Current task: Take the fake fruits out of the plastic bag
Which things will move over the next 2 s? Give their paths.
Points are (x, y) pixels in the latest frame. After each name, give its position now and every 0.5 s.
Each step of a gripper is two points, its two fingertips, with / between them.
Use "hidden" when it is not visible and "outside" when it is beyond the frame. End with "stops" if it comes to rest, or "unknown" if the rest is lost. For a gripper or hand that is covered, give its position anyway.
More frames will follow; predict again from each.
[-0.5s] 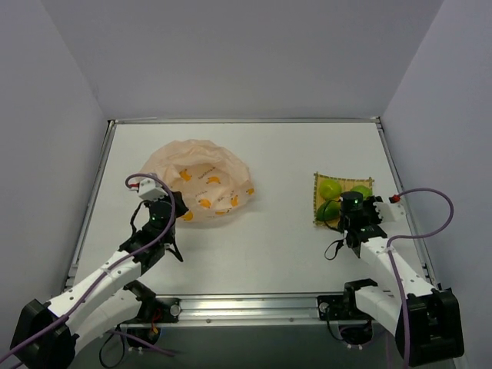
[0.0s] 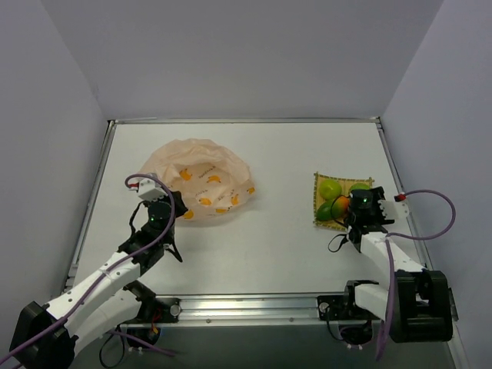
robot's left gripper: (178, 189)/(178, 189) (173, 188)/(173, 188) (156, 186)/(177, 174) (134, 176)/(160, 168) (109, 190)/(138, 186)
robot's right gripper: (364, 194)/(370, 209) (359, 179)/(372, 201) (362, 172)/(380, 192) (368, 161)/(388, 178) (377, 160)/(397, 177)

